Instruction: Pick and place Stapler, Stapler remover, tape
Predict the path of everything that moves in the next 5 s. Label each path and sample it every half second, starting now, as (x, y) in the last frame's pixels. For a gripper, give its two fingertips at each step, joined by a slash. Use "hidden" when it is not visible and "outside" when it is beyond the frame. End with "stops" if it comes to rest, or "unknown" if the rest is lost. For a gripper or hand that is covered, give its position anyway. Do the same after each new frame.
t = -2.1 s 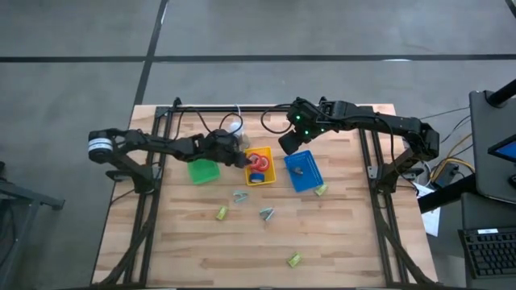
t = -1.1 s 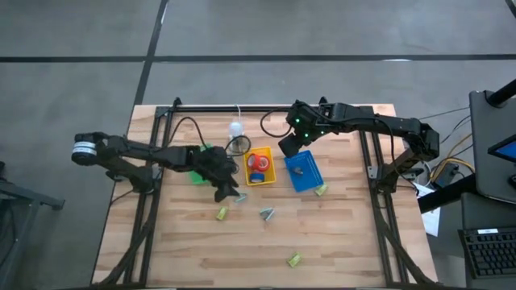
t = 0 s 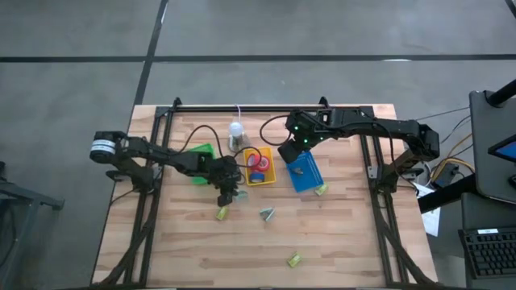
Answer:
pale green staple remover: (241, 196) (239, 193) (239, 192) (240, 193) (241, 193) (253, 164) (254, 159) (254, 160) (255, 158) (290, 176) (309, 179)
robot's left gripper: (239, 188)/(239, 194) (238, 180)/(239, 186) (237, 183)/(238, 189) (237, 187)/(237, 188) (238, 188)/(238, 188) (246, 160)/(247, 160) (249, 151)/(249, 151) (250, 152)/(250, 152) (252, 149)/(252, 151) (253, 156)/(254, 162) (259, 189)/(259, 194)
robot's right gripper: (288, 151)/(289, 149) (288, 151)/(290, 150) (287, 151)/(289, 150) (287, 151)/(289, 150) (288, 153)/(289, 152) (272, 161)/(275, 159) (260, 157)/(265, 157) (258, 155)/(261, 155) (260, 156)/(260, 156) (289, 173)/(290, 173) (309, 177)/(310, 176)

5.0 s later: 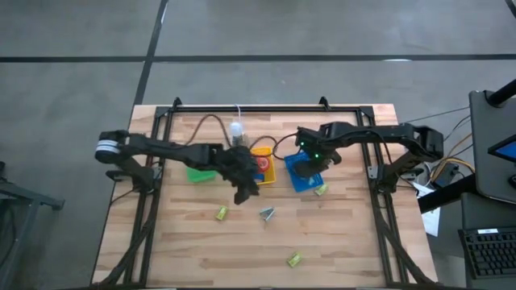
blue tape roll: (256, 177) hidden hidden hidden (267, 175) stops
robot's left gripper: (259, 189)/(259, 194) (261, 197)/(261, 201) (262, 205)/(263, 209) (263, 207)/(263, 211) (263, 201)/(263, 207) (262, 209)/(262, 215) (264, 209)/(265, 214) (269, 208)/(270, 213) (269, 206)/(269, 210) (269, 210)/(269, 211) (271, 212)/(271, 212)
robot's right gripper: (309, 177)/(310, 176) (305, 173)/(311, 171) (295, 164)/(302, 160) (294, 161)/(301, 158) (294, 160)/(301, 157) (294, 158)/(301, 154) stops

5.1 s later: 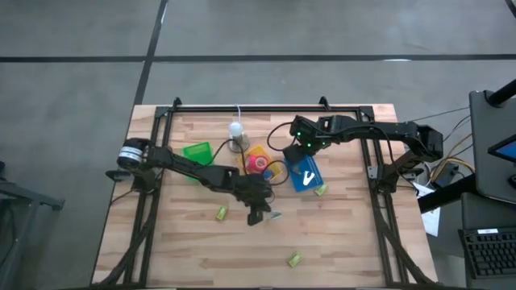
pale green staple remover: (273, 216) (285, 176) (298, 168) (298, 177) (298, 179) stops
robot's left gripper: (272, 209)/(272, 209) (281, 172)/(281, 172) (293, 161)/(293, 161) (293, 160)/(295, 163) (286, 163)/(288, 167) (283, 165)/(285, 170) (281, 170)/(283, 175) stops
robot's right gripper: (293, 156)/(298, 154) (299, 155)/(303, 154) (306, 145)/(309, 144) (315, 159)/(317, 158) (322, 193)/(324, 192) (327, 202)/(333, 194) (315, 199)/(325, 191) (318, 196)/(327, 187) (317, 203)/(322, 197) (317, 218)/(318, 217) (323, 220)/(324, 218)

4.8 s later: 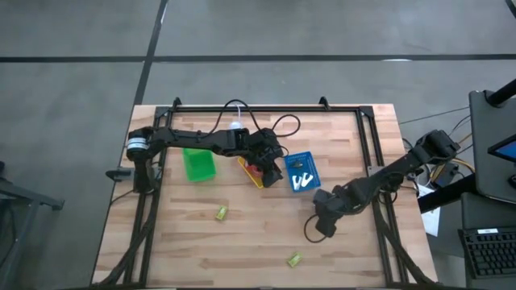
robot's left gripper: (281, 171)/(282, 176) (279, 173)/(281, 177) (279, 173)/(281, 178) (279, 173)/(281, 178) (277, 188)/(276, 192) (285, 188)/(283, 192) (284, 189)/(284, 192) (274, 187)/(274, 188) (219, 161)/(219, 164) (197, 160)/(198, 162) (199, 156)/(204, 162)
robot's right gripper: (323, 218)/(323, 217) (321, 210)/(324, 203) (316, 211)/(318, 201) (315, 209)/(316, 206) (298, 200)/(298, 199) (290, 193)/(290, 191) (288, 189)/(288, 187) (283, 185)/(287, 176) (287, 187)/(293, 175) (298, 203)/(303, 193) (302, 234)/(301, 220)

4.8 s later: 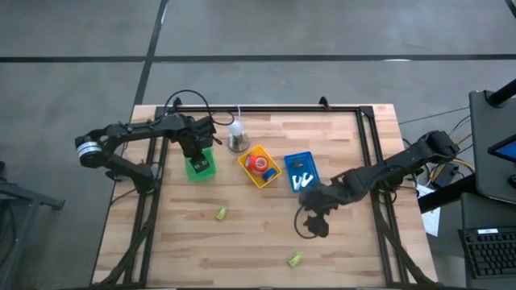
lime green mini stapler: (294, 260) (294, 260) hidden hidden hidden (255, 184) (252, 179) (249, 174) (246, 169) (243, 165) hidden
robot's left gripper: (198, 158)/(201, 162) (206, 155)/(211, 161) (208, 149)/(214, 154) (209, 151)/(213, 156) (223, 150)/(224, 153) (225, 155)/(227, 155) (231, 155)/(234, 154) (239, 161)/(242, 160) (243, 164)/(246, 164) (244, 162)/(245, 162) (220, 154)/(222, 154)
robot's right gripper: (303, 224)/(304, 210) (301, 248)/(297, 234) (299, 269)/(291, 254) (295, 262)/(292, 253) (281, 238)/(280, 232) (257, 194)/(258, 188) (248, 173)/(250, 167) (243, 167)/(246, 161) (243, 168)/(245, 162) (244, 170)/(249, 159) (253, 178)/(259, 162)

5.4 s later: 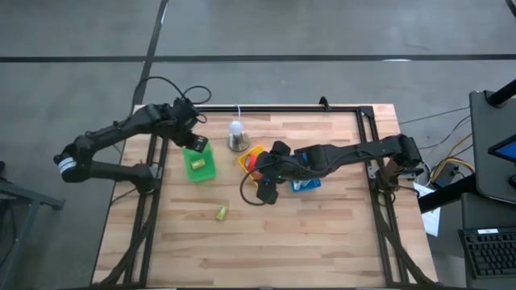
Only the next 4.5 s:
lime green mini stapler: (222, 213) (222, 213) (222, 213) (222, 213) hidden hidden hidden (204, 166) (206, 169) (206, 170)
robot's left gripper: (194, 144)/(197, 145) (192, 152)/(198, 154) (210, 168)/(216, 172) (220, 197)/(228, 201) (221, 206)/(228, 212) (220, 210)/(225, 213) (211, 181)/(215, 182) (205, 159)/(209, 159) (212, 162)/(219, 163) (216, 162)/(219, 172)
robot's right gripper: (255, 180)/(260, 165) (254, 188)/(259, 175) (262, 190)/(268, 179) (279, 199)/(280, 189) (301, 188)/(301, 179) (312, 176)/(312, 168) (316, 173)/(316, 166) (327, 168)/(327, 166) (326, 168)/(326, 167) (336, 166)/(335, 165)

